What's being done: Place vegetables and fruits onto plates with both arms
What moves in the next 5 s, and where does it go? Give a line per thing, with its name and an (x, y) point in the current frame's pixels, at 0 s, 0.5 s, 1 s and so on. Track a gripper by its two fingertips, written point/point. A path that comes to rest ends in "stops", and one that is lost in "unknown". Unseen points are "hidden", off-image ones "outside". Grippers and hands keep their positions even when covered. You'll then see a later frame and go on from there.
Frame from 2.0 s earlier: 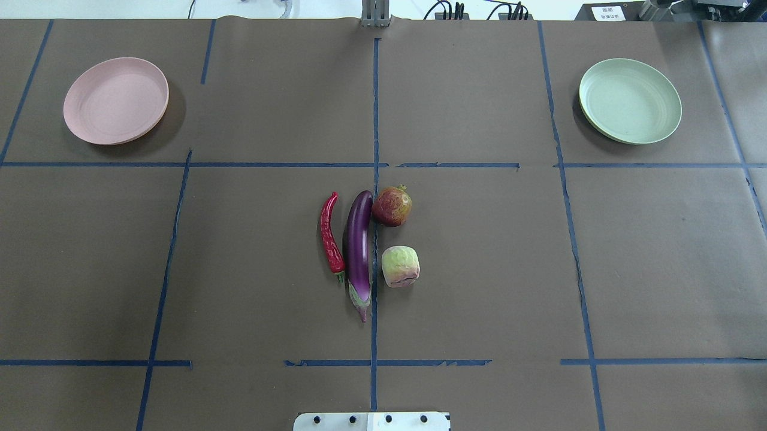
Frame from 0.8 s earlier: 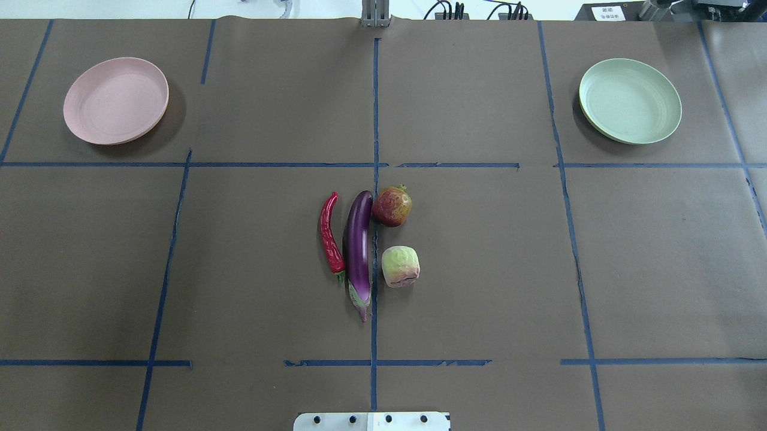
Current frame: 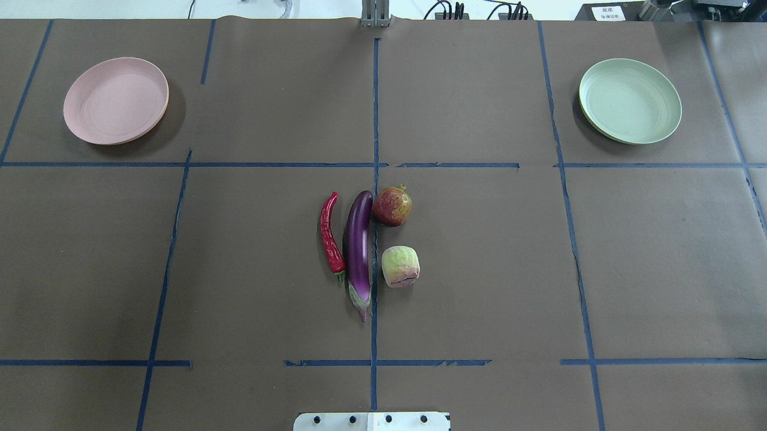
red-green pomegranate: (392, 206) (392, 206) (392, 206) (392, 206) (392, 206) (392, 206) (392, 206) (392, 206) (392, 206) (392, 206) (455, 177)
robot's right gripper: outside outside (761, 196)/outside (660, 160)/(704, 156) (538, 149)/(584, 152) (436, 171)/(482, 181) (385, 173)/(428, 188) (374, 190)/(416, 205) (374, 197)/(416, 211) (377, 207)/(411, 217) (429, 182)/(462, 191)

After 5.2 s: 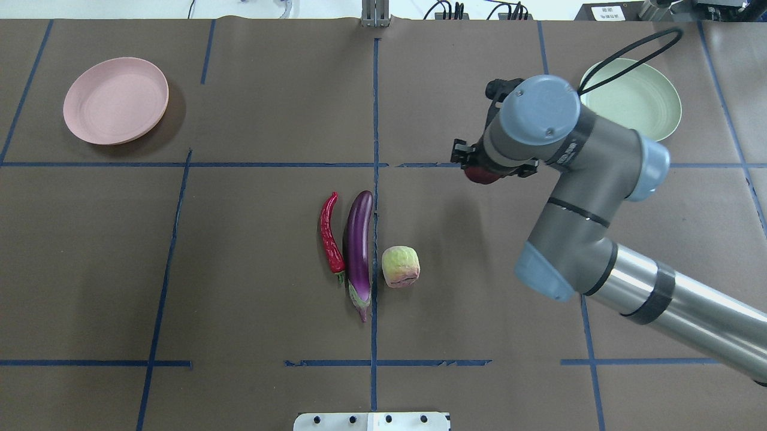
red-green pomegranate: (483, 164) (575, 109) (647, 80) (659, 82) (656, 90) (651, 119) (639, 123) (639, 123) (639, 123) hidden hidden
purple eggplant: (358, 254) (358, 254) (358, 254) (358, 254) (358, 254) (359, 254) (360, 246) (346, 188) (210, 101) (111, 75) (110, 80)
robot's left gripper: outside (39, 165)/(77, 167) (198, 194)/(241, 197) (297, 233)/(341, 238) (334, 234)/(376, 238) (341, 240)/(376, 243) (354, 241)/(372, 242) (321, 167)/(338, 166) (191, 85)/(209, 86) (105, 67)/(120, 69) (85, 64)/(121, 68)
robot's right gripper: (467, 164)/(501, 172) (560, 110)/(597, 111) (638, 83)/(676, 81) (643, 92)/(679, 89) (630, 91)/(676, 87) (619, 87)/(665, 83) (607, 83)/(652, 81) (572, 96)/(616, 104) (506, 143)/(551, 160) (468, 181)/(512, 198) (432, 212)/(476, 231)

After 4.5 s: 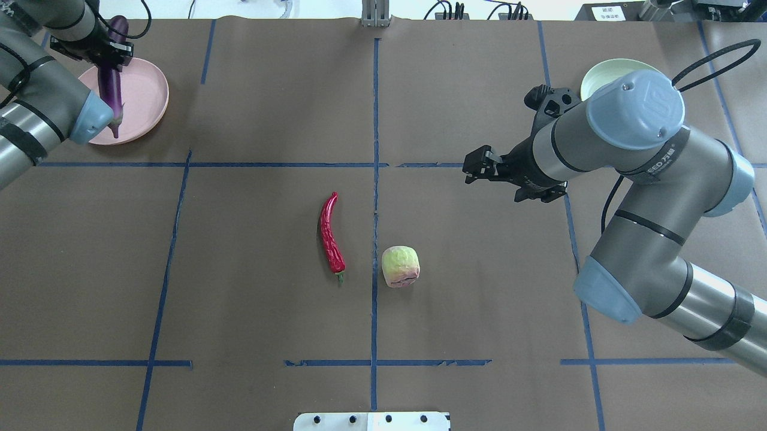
pale green-pink peach: (400, 266) (400, 266) (400, 266) (400, 266) (400, 266) (400, 266) (420, 238) (480, 168) (570, 104) (638, 71) (640, 75)
robot's left gripper: (107, 67)/(122, 69) (86, 65)/(120, 69) (87, 57)/(131, 61) (93, 56)/(137, 58) (94, 57)/(138, 58) (95, 57)/(140, 58) (123, 73)/(165, 66) (199, 122)/(238, 108) (253, 169)/(292, 152) (283, 202)/(323, 186) (302, 228)/(343, 215)
robot's right gripper: (469, 180)/(513, 196) (434, 210)/(477, 229) (406, 227)/(449, 247) (389, 237)/(432, 255) (378, 250)/(423, 261) (378, 253)/(420, 259) (390, 242)/(425, 247) (472, 144)/(508, 150) (574, 73)/(608, 79) (623, 63)/(659, 64) (620, 68)/(657, 69)

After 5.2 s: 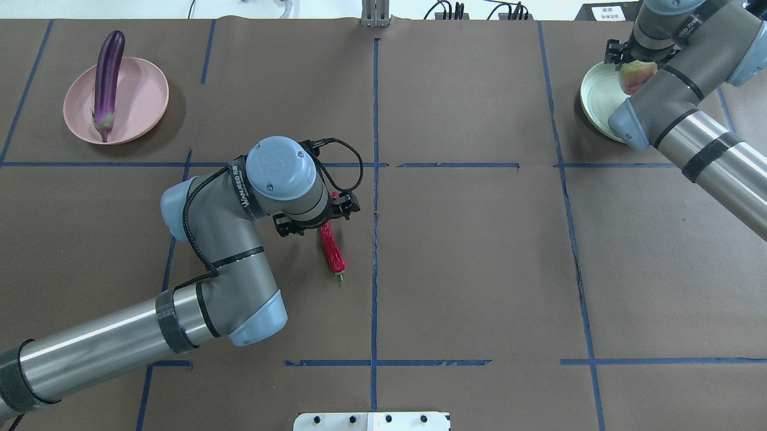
pale green-pink peach: (638, 77) (625, 81) (619, 81) stops
red chili pepper: (330, 236) (336, 235) (313, 193) (218, 118) (130, 82) (119, 79) (126, 84) stops
robot's left gripper: (307, 237)/(348, 224) (323, 240)/(341, 235) (296, 183)/(306, 179) (184, 108)/(194, 107) (111, 80)/(121, 81) (118, 69)/(129, 71) (100, 74)/(142, 79) (58, 85)/(101, 87) outside outside outside
robot's right gripper: (615, 67)/(658, 68) (608, 62)/(654, 63) (601, 48)/(647, 52) (604, 59)/(650, 67) (614, 74)/(660, 84) (611, 76)/(657, 87) (612, 80)/(658, 91) (669, 102)/(717, 110) outside outside outside

